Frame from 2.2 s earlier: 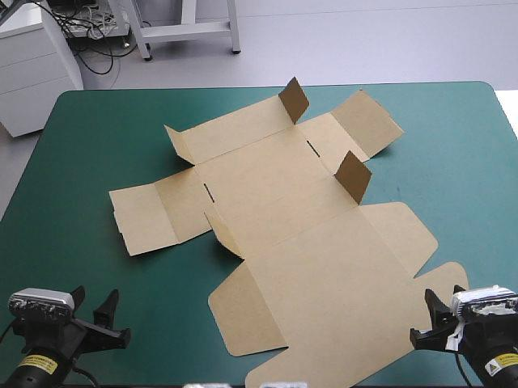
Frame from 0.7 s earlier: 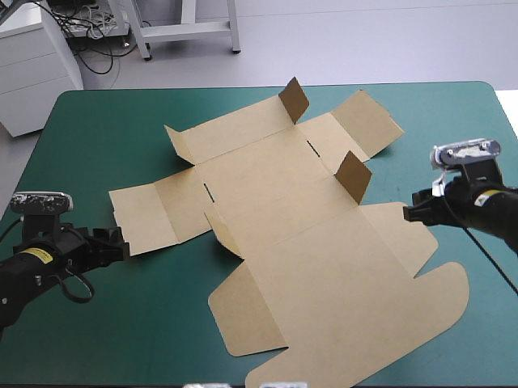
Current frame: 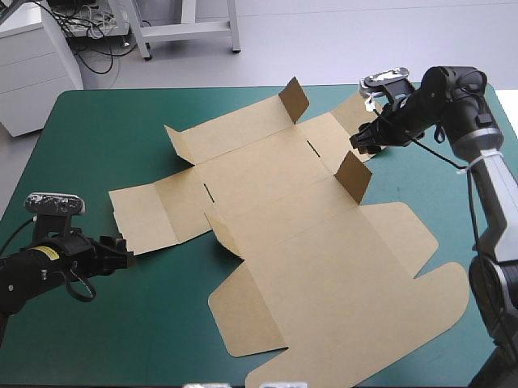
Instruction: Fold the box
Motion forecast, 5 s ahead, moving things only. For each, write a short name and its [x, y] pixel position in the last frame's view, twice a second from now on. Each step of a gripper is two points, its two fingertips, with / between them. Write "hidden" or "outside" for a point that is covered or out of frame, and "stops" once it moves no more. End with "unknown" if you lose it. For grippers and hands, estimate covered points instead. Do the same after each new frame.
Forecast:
brown cardboard box: [298, 232] [298, 232] [298, 232] [298, 232] [307, 232] [319, 232] [316, 236] [319, 239] [322, 241] stops
left gripper: [113, 239]/[123, 237] [115, 242]/[124, 240] [116, 242]/[125, 242] [116, 242]/[125, 242] [116, 242]/[125, 242] [117, 242]/[125, 242] [117, 242]/[125, 242] [117, 244]/[126, 244] [118, 245]/[127, 246] [126, 247]/[135, 248] [141, 250]/[149, 252]
right gripper: [359, 143]/[376, 149] [349, 159]/[365, 161] [341, 175]/[355, 172] [349, 179]/[355, 177] [348, 175]/[353, 173] [346, 170]/[350, 167] [325, 161]/[326, 157] [322, 158]/[325, 151] [319, 155]/[324, 145] [352, 155]/[361, 145] [414, 159]/[430, 151]

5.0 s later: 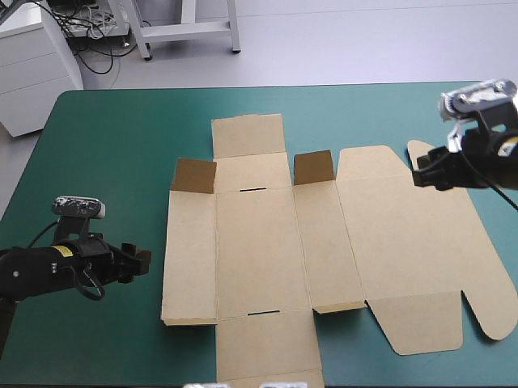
brown cardboard box: [324, 242] [324, 242] [324, 242] [325, 242] [326, 242] [328, 243] [324, 245] [302, 244] [281, 244] [261, 245] [271, 254]
left gripper: [142, 251]/[151, 252] [158, 276]/[169, 280] [171, 290]/[184, 288] [185, 289]/[201, 277] [195, 284]/[207, 273] [198, 278]/[201, 276] [187, 258]/[191, 255] [181, 210]/[184, 208] [184, 169]/[186, 170] [203, 142]/[204, 146] [219, 156]/[219, 160]
right gripper: [418, 159]/[435, 151] [436, 199]/[453, 197] [443, 217]/[460, 218] [443, 217]/[460, 217] [444, 215]/[461, 216] [444, 214]/[461, 216] [444, 214]/[461, 216] [441, 210]/[458, 211] [436, 206]/[453, 207] [428, 205]/[443, 202] [431, 203]/[446, 199]

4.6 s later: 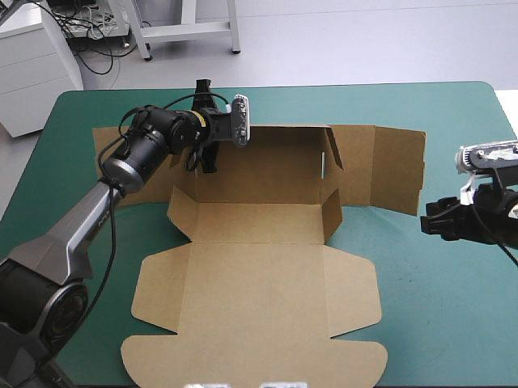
brown cardboard box: [259, 245] [273, 255] [283, 260] [286, 260] [286, 260] [286, 260] [283, 261] [278, 262] stops
left gripper: [206, 139]/[206, 143] [221, 158]/[221, 162] [238, 167]/[238, 171] [245, 167]/[245, 171] [245, 167]/[245, 171] [245, 167]/[245, 171] [247, 167]/[247, 171] [246, 166]/[246, 170] [246, 166]/[246, 170] [249, 165]/[249, 169] [250, 164]/[250, 168]
right gripper: [427, 205]/[442, 201] [432, 203]/[446, 199] [437, 175]/[451, 179] [432, 127]/[443, 135] [413, 117]/[422, 120] [401, 141]/[407, 143] [397, 163]/[402, 165] [390, 187]/[393, 191] [377, 209]/[380, 213] [359, 223]/[361, 228] [342, 218]/[344, 223]

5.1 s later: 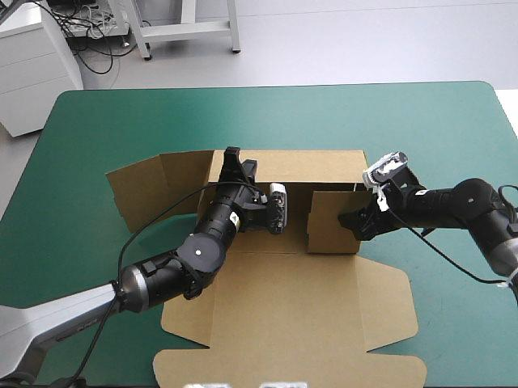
brown cardboard box: [275, 261] [275, 259] [279, 259] [284, 260] [288, 261] [294, 259] [301, 254] [309, 249] [314, 251] [314, 239] [313, 228]
left gripper: [250, 164]/[250, 168] [247, 162]/[247, 166] [252, 161]/[252, 165] [228, 133]/[237, 141] [203, 105]/[222, 116] [174, 100]/[195, 112] [135, 135]/[149, 143] [97, 170]/[103, 175] [81, 185]/[84, 188] stops
right gripper: [338, 217]/[341, 221] [343, 200]/[348, 206] [353, 191]/[362, 195] [353, 190]/[361, 194] [353, 190]/[359, 192] [357, 187]/[363, 189] [368, 182]/[374, 184] [379, 176]/[385, 178] [381, 178]/[387, 179] [374, 159]/[381, 160] [358, 144]/[366, 144]

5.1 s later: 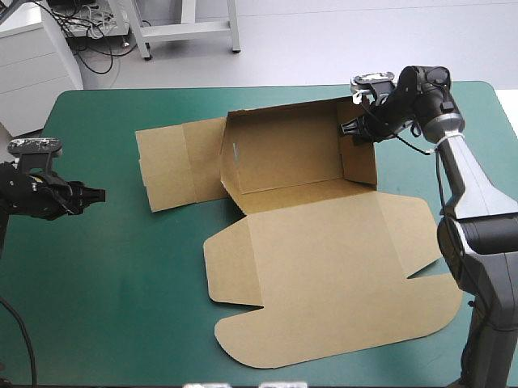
brown cardboard box: [312, 226] [309, 212] [309, 206] [309, 206] [309, 206] [310, 205] [314, 202] [317, 199] [334, 199] [351, 199] [353, 199]
left gripper: [81, 183]/[84, 187] [81, 183]/[85, 186] [82, 182]/[85, 185] [84, 181]/[87, 184] [86, 184]/[90, 187] [87, 187]/[91, 190] [87, 187]/[91, 190] [87, 187]/[91, 190] [108, 185]/[111, 189] [131, 182]/[134, 185] [168, 158]/[171, 162]
right gripper: [355, 141]/[362, 141] [351, 122]/[364, 124] [362, 102]/[375, 107] [360, 106]/[372, 111] [344, 129]/[356, 128] [339, 137]/[352, 135] [350, 130]/[359, 129] [360, 123]/[367, 122] [393, 119]/[399, 119] [423, 116]/[429, 117] [419, 117]/[426, 118]

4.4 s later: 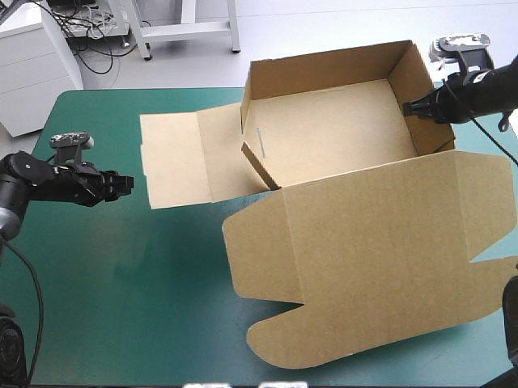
brown cardboard box: [350, 199] [352, 199] [354, 198] [356, 198] [356, 199] [351, 201] [340, 203] [329, 205] [318, 208] [311, 206] [302, 210]
left gripper: [127, 184]/[130, 188] [165, 160]/[167, 164] [202, 137]/[203, 141] [240, 113]/[240, 118] [262, 109]/[262, 115] [277, 112]/[277, 117] [273, 119]/[274, 124] [253, 124]/[262, 126] [233, 128]/[251, 127] [227, 130]/[241, 129] [223, 134]/[230, 135]
right gripper: [423, 116]/[430, 116] [420, 117]/[426, 118] [416, 119]/[423, 119] [413, 120]/[419, 120] [413, 121]/[419, 121] [410, 123]/[417, 123] [401, 127]/[407, 127] [388, 130]/[394, 130] [374, 133]/[381, 133] [368, 134]/[375, 134] [363, 143]/[370, 143]

